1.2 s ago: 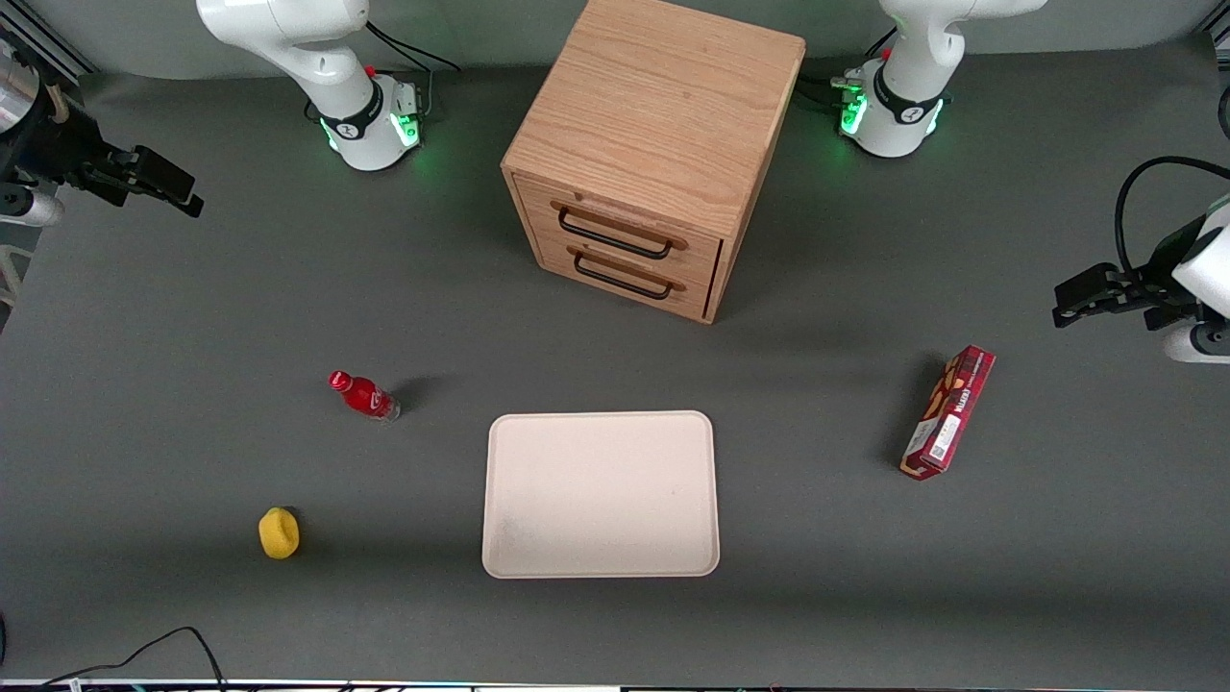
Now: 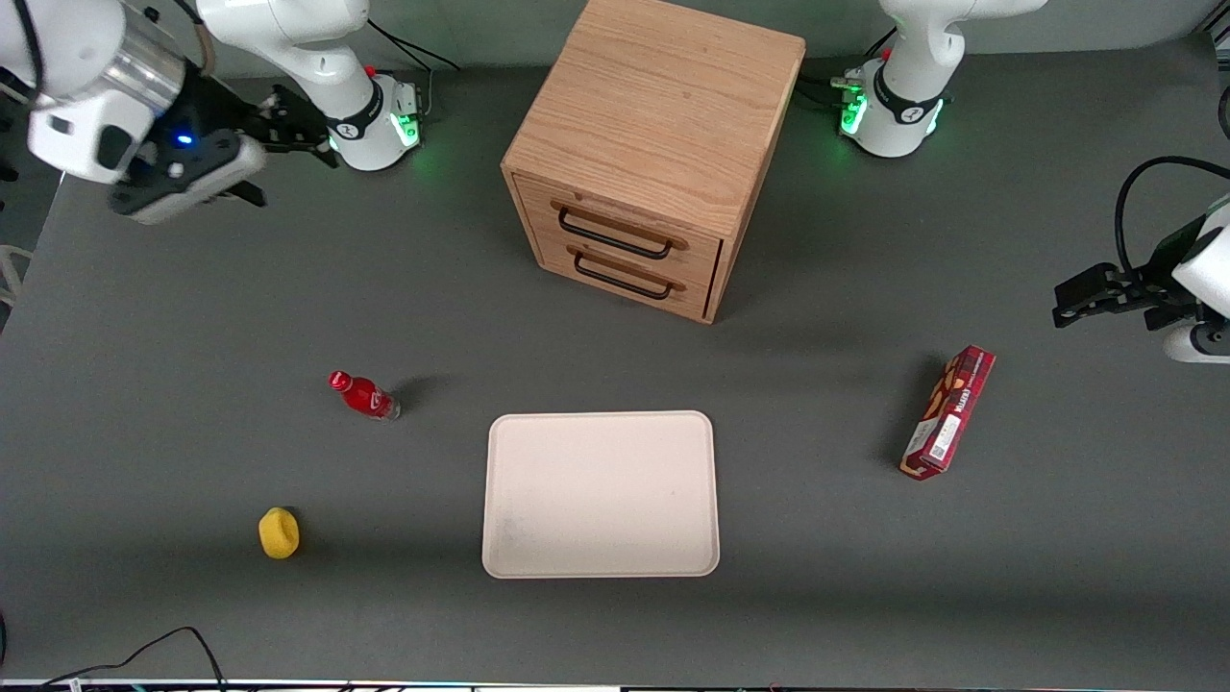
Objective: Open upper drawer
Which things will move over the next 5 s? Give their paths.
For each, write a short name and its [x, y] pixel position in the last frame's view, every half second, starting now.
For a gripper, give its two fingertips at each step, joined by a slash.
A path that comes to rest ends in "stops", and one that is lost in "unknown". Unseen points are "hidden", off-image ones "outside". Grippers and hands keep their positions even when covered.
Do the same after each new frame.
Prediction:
wooden upper drawer with black handle: [646, 154] [646, 154] [646, 154] [646, 154] [646, 154] [645, 154] [637, 173] [622, 209] [614, 228] [608, 244] [598, 267]
gripper: [271, 200]/[337, 163] [445, 253]/[480, 192] [543, 286]/[570, 229] [575, 286]/[600, 230] [586, 287]/[611, 233] [594, 290]/[618, 237] [582, 320]/[608, 268] [568, 356]/[597, 305] [556, 375]/[586, 325] [545, 391]/[576, 342] [529, 411]/[562, 363]

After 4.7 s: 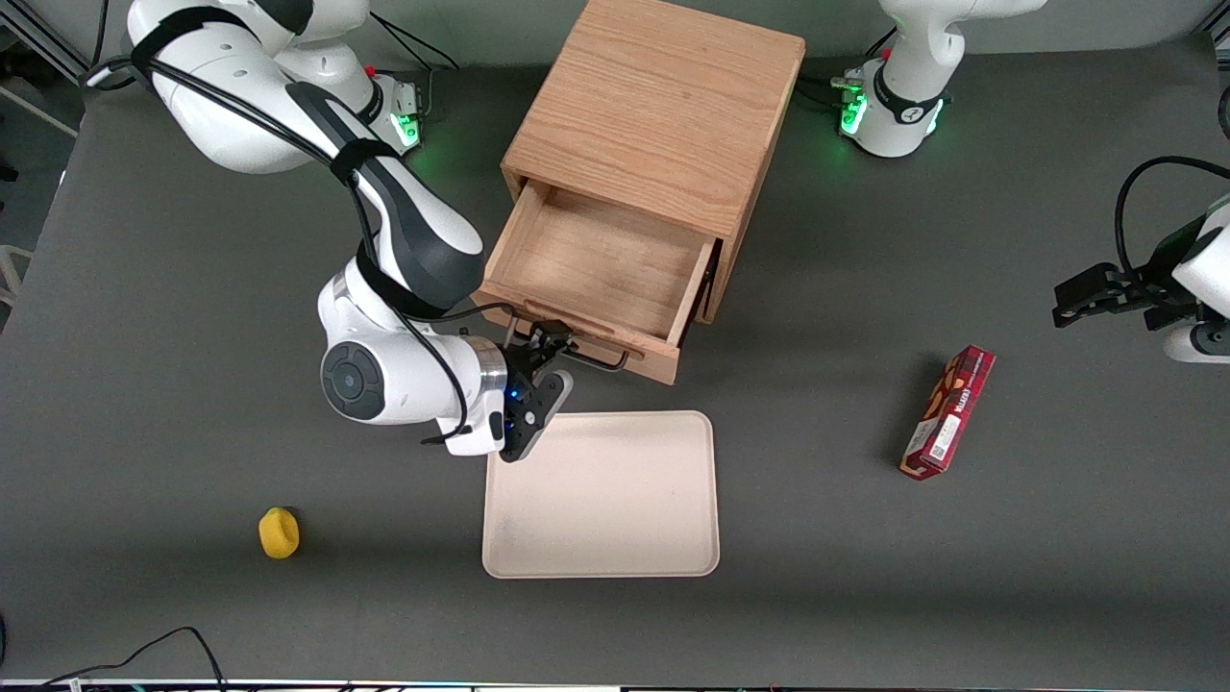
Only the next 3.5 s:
wooden upper drawer with black handle: [605, 250] [594, 277] [584, 299] stops
gripper: [541, 396]/[573, 347] [521, 420]/[555, 373] [497, 441]/[534, 395] [475, 456]/[515, 407] [406, 398]/[465, 344] [167, 212]/[251, 179] [135, 172]/[210, 173] [101, 215]/[168, 233]

